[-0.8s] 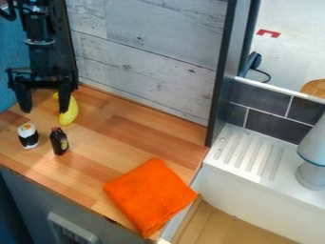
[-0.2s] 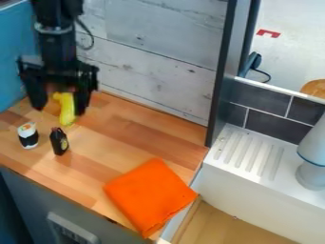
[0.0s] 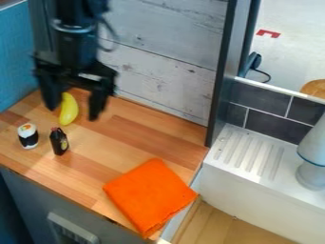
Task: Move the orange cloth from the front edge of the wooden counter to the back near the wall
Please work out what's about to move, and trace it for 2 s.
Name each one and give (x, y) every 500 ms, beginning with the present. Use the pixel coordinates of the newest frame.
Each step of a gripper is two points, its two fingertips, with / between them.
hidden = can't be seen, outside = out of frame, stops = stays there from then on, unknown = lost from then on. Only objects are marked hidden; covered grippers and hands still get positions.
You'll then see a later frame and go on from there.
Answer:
orange cloth: (150, 196) (150, 196) (150, 196) (148, 171) (147, 145)
black robot gripper: (52, 110)/(92, 120) (96, 166)/(128, 182) (123, 194)/(151, 212) (125, 171)/(152, 185) (126, 148)/(153, 157)

